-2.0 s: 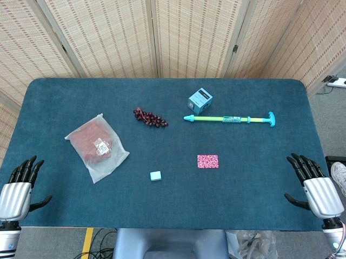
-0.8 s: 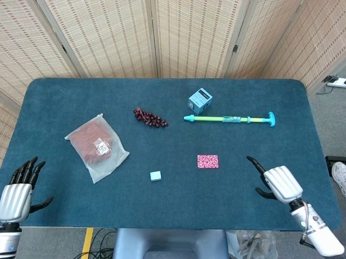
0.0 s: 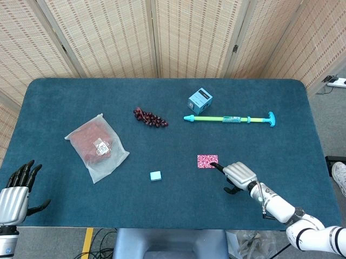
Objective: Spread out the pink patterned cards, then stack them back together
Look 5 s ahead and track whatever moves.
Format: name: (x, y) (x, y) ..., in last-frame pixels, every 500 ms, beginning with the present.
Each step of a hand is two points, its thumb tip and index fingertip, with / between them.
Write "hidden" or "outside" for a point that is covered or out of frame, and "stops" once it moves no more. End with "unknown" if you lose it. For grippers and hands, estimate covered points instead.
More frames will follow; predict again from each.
pink patterned card: (208, 161) (208, 161) (208, 161) (217, 159) (225, 155) (226, 154) (228, 152) (231, 149) stops
pink patterned card: hidden hidden hidden (212, 160) (212, 160) (212, 160) (212, 160) (212, 160) (212, 160) (213, 165) (214, 167)
left hand: (50, 200)/(42, 165) (46, 199)/(36, 165) (45, 200)/(35, 165) (46, 200)/(37, 165) (48, 199)/(38, 165) (48, 199)/(39, 165) (46, 200)/(37, 166) (45, 200)/(36, 166) (45, 201)/(36, 166) (48, 200)/(38, 166) (49, 200)/(40, 165)
right hand: (224, 188)/(210, 163) (217, 187)/(204, 163) (216, 186)/(204, 162) (225, 184)/(214, 161) (234, 183)/(223, 159) (233, 181)/(221, 158) (232, 179)/(222, 155) (232, 177)/(222, 153) (224, 180)/(213, 157) (224, 186)/(211, 163) (226, 191)/(213, 167)

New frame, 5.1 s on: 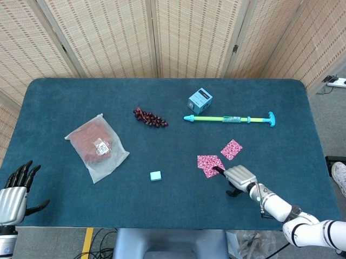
pink patterned card: (214, 168) (214, 168) (215, 176) (215, 176) (216, 177) (219, 182) stops
left hand: (50, 200)/(41, 165) (48, 201)/(38, 166) (48, 200)/(39, 166) (48, 201)/(38, 166) (47, 201)/(38, 167) (48, 201)/(38, 167) (47, 200)/(37, 166) (43, 201)/(33, 167) (42, 202)/(31, 168) stops
right hand: (227, 192)/(213, 168) (227, 188)/(214, 165) (229, 195)/(215, 172) (231, 196)/(218, 173) (231, 194)/(218, 171) (234, 197)/(221, 172) (224, 182)/(215, 155) (212, 173)/(207, 153) (207, 171)/(203, 154) stops

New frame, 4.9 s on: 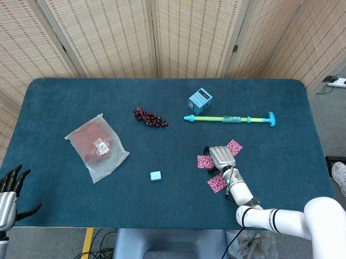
pink patterned card: (208, 162) (208, 162) (208, 162) (215, 155) (227, 151) (230, 152) (230, 149) stops
right hand: (208, 170)/(204, 154) (208, 170)/(205, 154) (208, 169)/(206, 155) (216, 162)/(212, 147) (229, 158)/(223, 143) (233, 159)/(226, 145) (235, 156)/(226, 142) (235, 156)/(227, 142) (232, 158)/(221, 140) (230, 178)/(217, 156) (228, 190)/(215, 170)

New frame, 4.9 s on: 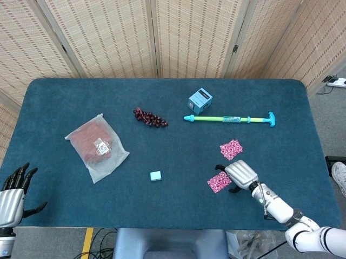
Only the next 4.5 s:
pink patterned card: (219, 182) (219, 182) (219, 182) (220, 183) (225, 168) (228, 158) (230, 152) stops
right hand: (229, 190)/(216, 169) (225, 189)/(214, 172) (225, 189)/(215, 173) (225, 189)/(216, 174) (231, 174)/(222, 159) (234, 164)/(226, 150) (236, 158)/(228, 144) (235, 156)/(227, 142) (237, 155)/(228, 139) (255, 159)/(249, 140)

